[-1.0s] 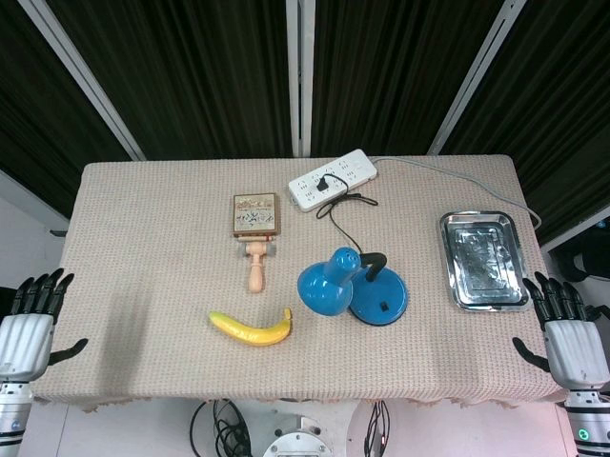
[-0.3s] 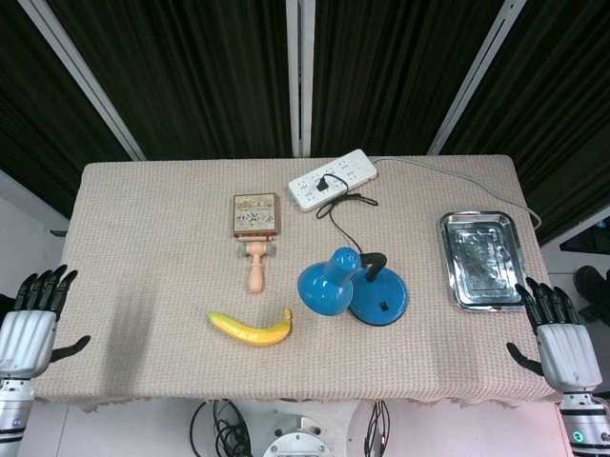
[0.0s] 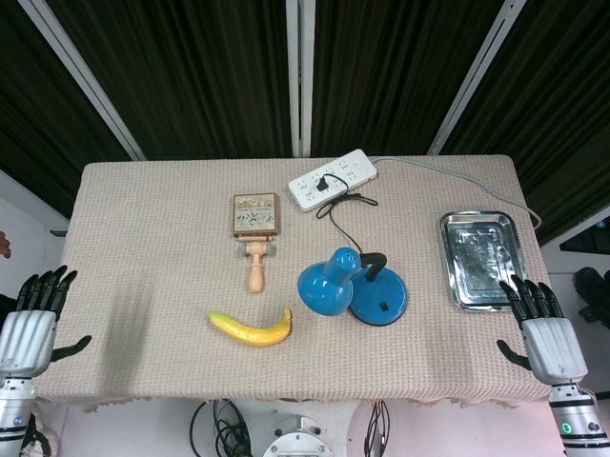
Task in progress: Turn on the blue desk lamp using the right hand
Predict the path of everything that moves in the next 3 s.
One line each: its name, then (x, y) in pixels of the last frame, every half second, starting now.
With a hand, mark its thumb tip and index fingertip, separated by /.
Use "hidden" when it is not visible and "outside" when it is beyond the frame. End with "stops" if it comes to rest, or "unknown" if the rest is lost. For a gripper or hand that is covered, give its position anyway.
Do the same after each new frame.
right robot hand: (498, 342)/(501, 283) (473, 347)/(464, 291) (431, 345)/(410, 296) (416, 347)/(391, 304) (412, 350)/(384, 306) (413, 354)/(384, 308) (468, 333)/(460, 277)

